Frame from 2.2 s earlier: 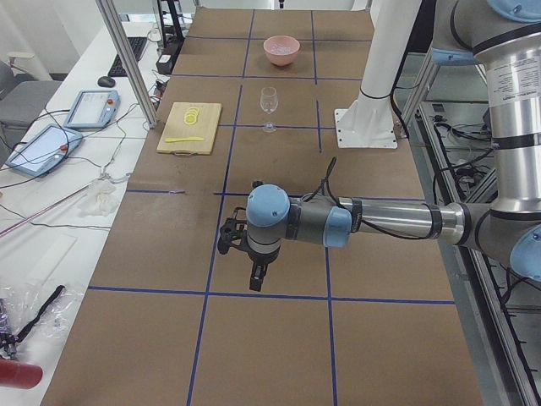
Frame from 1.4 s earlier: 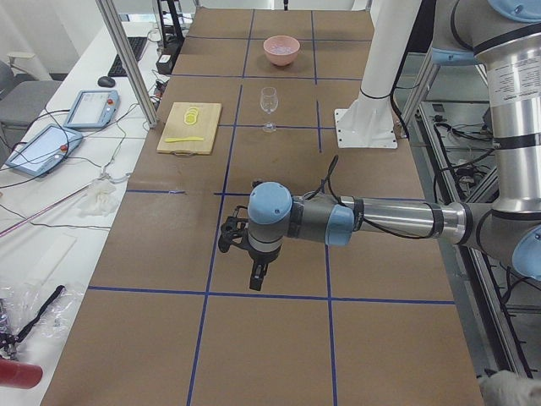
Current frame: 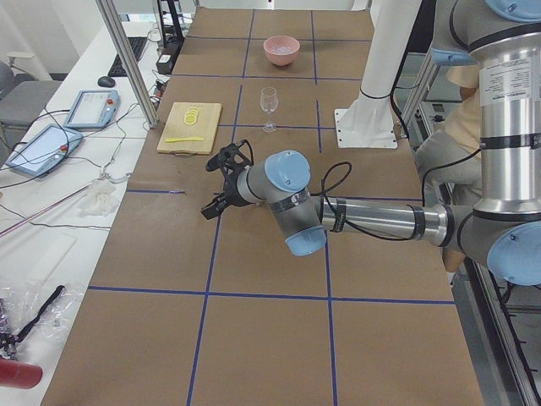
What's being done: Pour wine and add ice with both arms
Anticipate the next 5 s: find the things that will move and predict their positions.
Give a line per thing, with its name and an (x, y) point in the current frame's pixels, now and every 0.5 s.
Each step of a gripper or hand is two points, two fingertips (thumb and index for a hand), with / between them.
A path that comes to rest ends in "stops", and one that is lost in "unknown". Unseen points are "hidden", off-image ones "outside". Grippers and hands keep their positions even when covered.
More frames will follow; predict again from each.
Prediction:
robot's left gripper: (205, 212)/(227, 193) (221, 176)/(239, 156) (230, 164)/(242, 143) (246, 176)/(252, 156) (253, 187)/(257, 168) (254, 191)/(258, 173) (254, 197)/(257, 180) (253, 200)/(256, 186) (253, 199)/(255, 188) stops

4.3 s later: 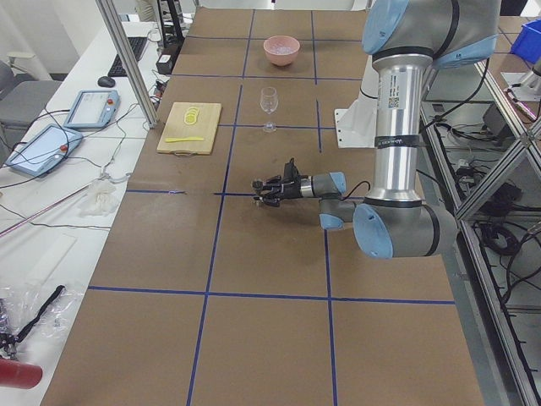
steel jigger: (258, 192) (258, 192) (258, 192) (258, 191) (257, 188) (258, 178) (259, 158) (260, 135) (261, 122) (261, 110) (261, 99)
hand on the left: outside outside outside (96, 63)/(95, 68) (106, 73)/(109, 79) (109, 77)/(114, 82) (109, 77)/(114, 82) (109, 77)/(114, 82) (116, 68)/(121, 72) (125, 55)/(131, 59) (134, 43)/(141, 46)
robot's left gripper: (254, 198)/(255, 190) (254, 198)/(256, 190) (255, 196)/(256, 191) (255, 196)/(256, 192) (255, 193)/(255, 189) (255, 184)/(256, 180) (257, 158)/(259, 155) (258, 137)/(260, 134) (256, 123)/(259, 121) (257, 107)/(259, 105) (257, 101)/(260, 100)

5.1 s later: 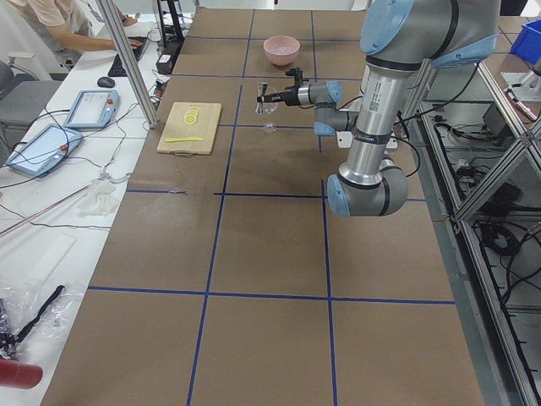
steel jigger: (261, 97) (261, 96) (261, 96) (260, 94) (260, 92) (260, 90) (261, 88) (263, 87) (262, 86) (262, 86) (259, 98)
hand on the left: (135, 41)/(142, 45) (125, 53)/(129, 58) (115, 64)/(115, 71) (107, 74)/(103, 82) (108, 75)/(107, 82) (109, 76)/(110, 83) (112, 64)/(115, 69) (113, 57)/(118, 62) (111, 67)/(114, 73) (108, 76)/(110, 83) (103, 62)/(104, 69)
robot's left gripper: (257, 100)/(260, 100) (258, 101)/(260, 101) (257, 99)/(259, 100) (257, 96)/(259, 98) (256, 93)/(258, 97) (255, 89)/(256, 93) (256, 85)/(257, 89) (258, 82)/(259, 87) (258, 77)/(259, 81) (258, 86)/(259, 89) (258, 98)/(260, 99)

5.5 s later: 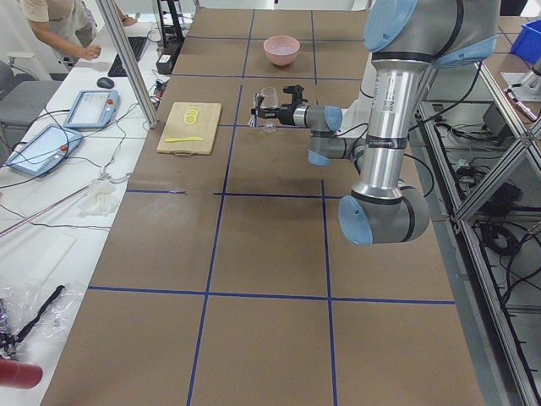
steel jigger: (255, 111) (253, 134) (252, 158) (253, 173) (256, 184) (259, 189) (262, 190) stops
hand on the left: (99, 49)/(99, 55) outside outside outside (66, 31)/(63, 36) (66, 36)/(63, 41) (65, 43)/(63, 48) (65, 50)/(63, 56) stops
hand on the right: (131, 24)/(137, 21) (114, 16)/(119, 15) (97, 8)/(102, 9) outside outside outside outside (90, 8)/(95, 12) stops
robot's left gripper: (251, 113)/(254, 112) (251, 138)/(254, 135) (249, 164)/(251, 160) (247, 182)/(249, 178) (251, 191)/(252, 187) (258, 193)/(259, 189) (261, 195)/(262, 191) (261, 198)/(264, 187) (260, 197)/(264, 179) (257, 188)/(261, 168) (250, 182)/(258, 164)

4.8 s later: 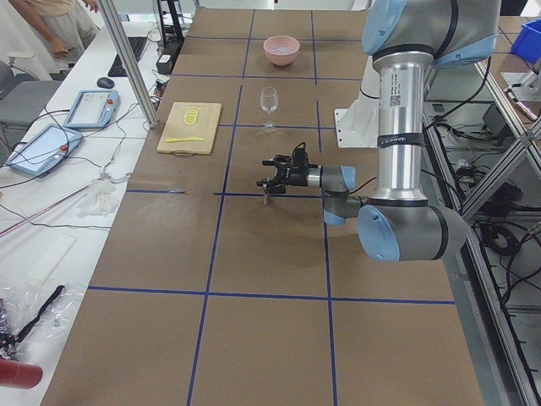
hand on the left: (68, 50)/(66, 57) (67, 51)/(65, 58) (67, 52)/(64, 59) (68, 52)/(65, 59) (70, 53)/(67, 59) (70, 54)/(68, 60) (72, 52)/(70, 58) (77, 49)/(74, 55) (80, 46)/(78, 52) outside outside
robot's left gripper: (256, 183)/(261, 164) (234, 185)/(245, 169) (196, 207)/(213, 195) (166, 238)/(189, 226) (204, 293)/(221, 268) (256, 302)/(262, 271) (258, 295)/(263, 264) (251, 289)/(257, 258) (246, 285)/(253, 254) stops
robot's right gripper: (276, 6)/outside (276, 6)/outside (276, 6)/outside (276, 6)/outside (276, 5)/outside (275, 5)/outside (274, 17)/(270, 11) (280, 32)/(277, 25) (285, 43)/(282, 37) (287, 49)/(284, 43) (285, 53)/(282, 48)

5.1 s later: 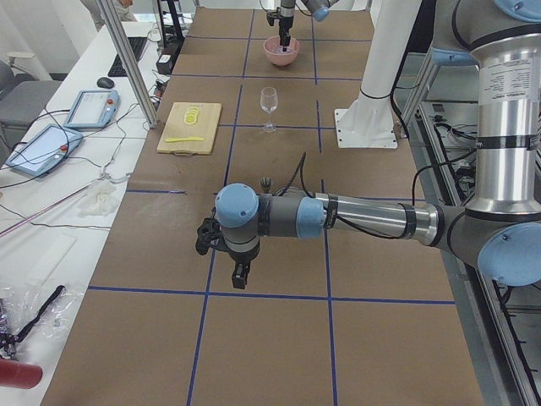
clear ice cube: (284, 51) (283, 50) (281, 51) (275, 54) (270, 60) (270, 76) (269, 89) (269, 97) (269, 105) stops
robot's left gripper: (243, 282)/(251, 252) (242, 281)/(250, 251) (242, 282)/(249, 251) (241, 288)/(249, 258) (240, 293)/(249, 263) stops
robot's right gripper: (285, 54)/(282, 48) (284, 53)/(282, 50) (282, 52)/(281, 51) (272, 51)/(271, 49) (272, 61)/(271, 59) (271, 79)/(271, 77) (267, 88)/(267, 86) (269, 92)/(268, 87) (269, 90)/(268, 79) (257, 61)/(254, 51) (257, 30)/(253, 20)

